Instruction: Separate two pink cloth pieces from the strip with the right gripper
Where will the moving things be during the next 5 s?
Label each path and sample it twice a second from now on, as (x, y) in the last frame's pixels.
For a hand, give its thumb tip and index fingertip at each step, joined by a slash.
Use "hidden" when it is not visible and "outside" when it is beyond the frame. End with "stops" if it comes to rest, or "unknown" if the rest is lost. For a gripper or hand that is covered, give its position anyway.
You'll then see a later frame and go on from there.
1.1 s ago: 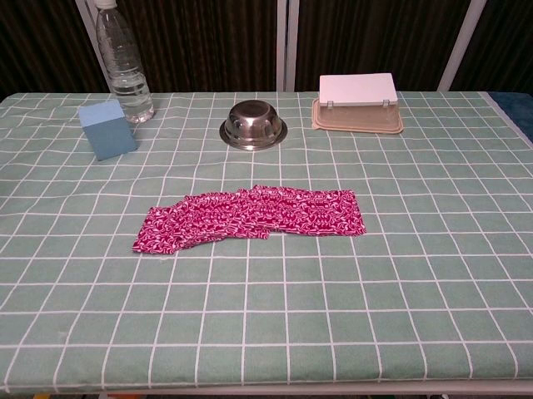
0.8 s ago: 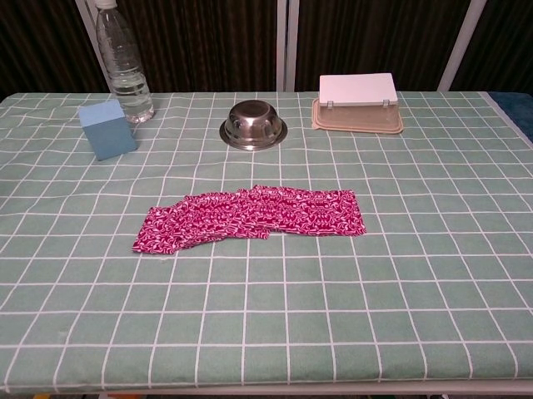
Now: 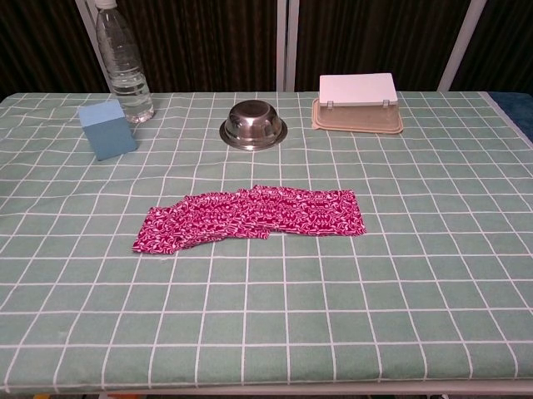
pink patterned cloth piece: (341, 213) (341, 213) (341, 213) (342, 212) (355, 211) (381, 209) (381, 209) (387, 208) (425, 205) (446, 204) hidden
right robot hand: outside outside (448, 217)/(397, 183) (397, 231)/(352, 204) (412, 238)/(369, 213) (471, 235)/(426, 210) (457, 218)/(411, 194) (433, 228)/(390, 206) (467, 230)/(423, 207) (459, 213)/(413, 188) (395, 226)/(353, 205)

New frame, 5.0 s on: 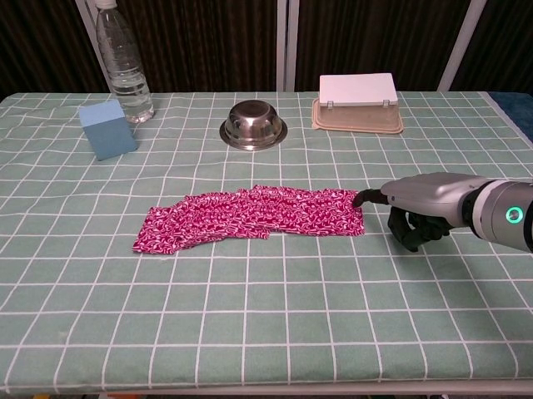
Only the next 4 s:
pink patterned cloth piece: (343, 212) (343, 212) (363, 218) (381, 223) (381, 223) (407, 235) (450, 256) (466, 266) (466, 266)
right robot hand: (395, 226)/(353, 205) (386, 229)/(345, 206) (420, 239)/(376, 218) (441, 238)/(394, 214) (426, 234)/(383, 213) (455, 249)/(408, 227) (508, 271)/(454, 246) (531, 282)/(476, 257) outside

